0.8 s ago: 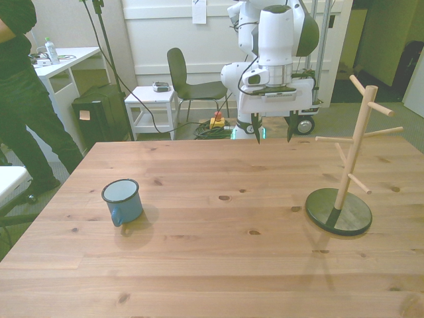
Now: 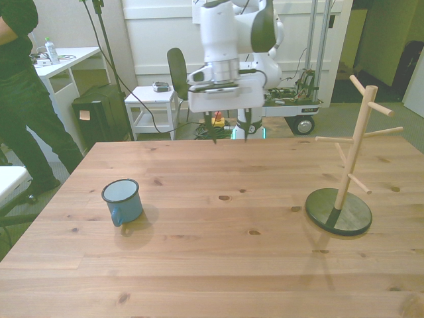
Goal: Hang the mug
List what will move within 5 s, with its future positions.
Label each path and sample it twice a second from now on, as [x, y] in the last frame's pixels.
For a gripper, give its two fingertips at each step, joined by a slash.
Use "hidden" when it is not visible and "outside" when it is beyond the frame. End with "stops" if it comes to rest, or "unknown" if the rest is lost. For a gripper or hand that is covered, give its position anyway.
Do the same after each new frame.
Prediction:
blue enamel mug: [123, 202] [123, 202] [123, 202] [123, 202] [123, 202] [123, 202] [123, 202] [124, 203] [126, 205] [136, 194] [173, 156]
robot gripper: [215, 144]/[246, 142] [146, 153]/[172, 153] [105, 154]/[129, 156] [107, 171]/[129, 172] [108, 187]/[130, 187] [109, 203]/[131, 203] [110, 207]/[128, 207] [113, 208]/[125, 208] [115, 209]/[122, 209] [124, 199]/[128, 198] [156, 166]/[161, 165]

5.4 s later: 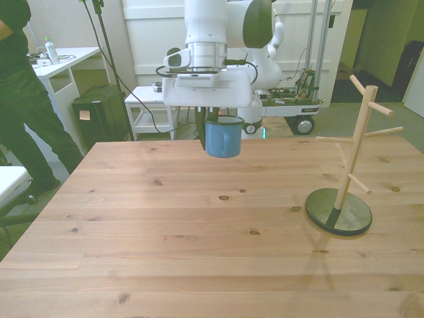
blue enamel mug: [224, 136] [252, 136] [280, 135] [309, 134] [313, 136] [316, 137] [319, 138] [321, 139] [322, 139] stops
robot gripper: [205, 151]/[210, 150] [232, 150]/[237, 150] [259, 149]/[265, 149] [287, 148]/[292, 148] [290, 149]/[295, 149] [294, 150]/[299, 150] [296, 151]/[301, 151] [297, 152]/[303, 152] [299, 153]/[304, 153] stops

